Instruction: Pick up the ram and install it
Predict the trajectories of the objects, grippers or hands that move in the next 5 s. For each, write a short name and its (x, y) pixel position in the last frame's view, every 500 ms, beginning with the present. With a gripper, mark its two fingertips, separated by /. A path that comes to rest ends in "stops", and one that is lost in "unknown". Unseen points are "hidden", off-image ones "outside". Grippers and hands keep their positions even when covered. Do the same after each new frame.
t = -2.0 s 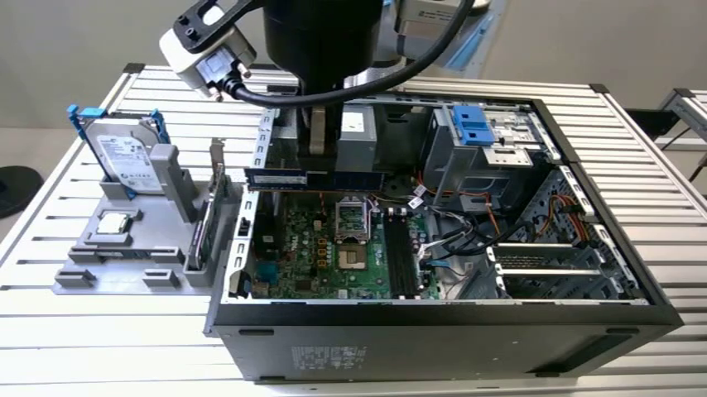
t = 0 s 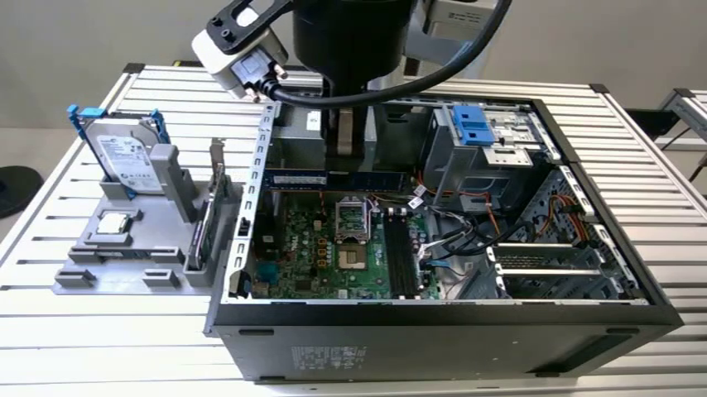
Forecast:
RAM stick: (335, 181) (340, 181) (345, 181) (349, 181) (353, 181) (358, 181) (363, 181) (367, 181) (372, 182) (376, 182) (379, 182)
gripper: (338, 182)/(338, 182) (343, 182)/(343, 182) (348, 182)/(348, 182) (353, 182)/(353, 182) (357, 183)/(357, 183) (362, 183)/(362, 183) (366, 183)/(366, 183) (370, 183)/(370, 183) (374, 183)/(374, 183) (378, 183)/(378, 183) (382, 183)/(382, 183)

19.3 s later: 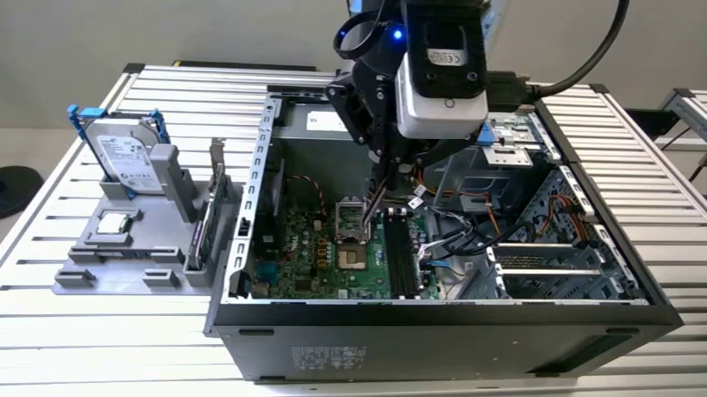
RAM stick: (383, 186) (384, 186) (385, 187) (386, 188) (388, 189) (389, 190) (391, 192) stops

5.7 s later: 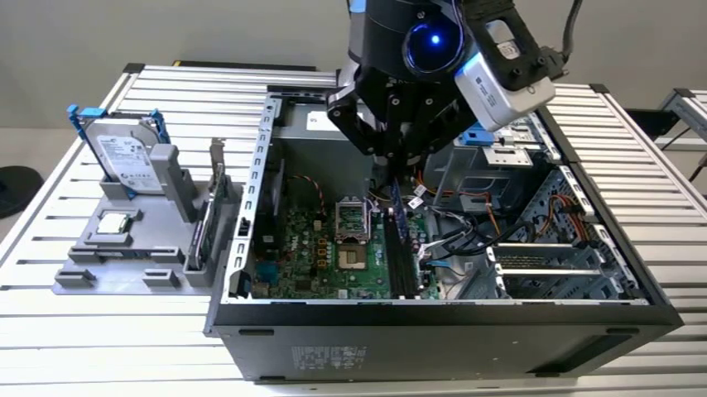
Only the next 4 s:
RAM stick: (397, 194) (402, 194) (408, 194) (413, 194) (419, 194) (426, 194) (431, 194) (434, 194) (437, 194)
gripper: (393, 179)/(393, 179) (399, 179)/(399, 179) (404, 179)/(404, 179) (410, 179)/(410, 179) (416, 179)/(416, 179) (423, 180)/(423, 180) (429, 180)/(429, 180) (432, 181)/(432, 181) (436, 182)/(436, 182)

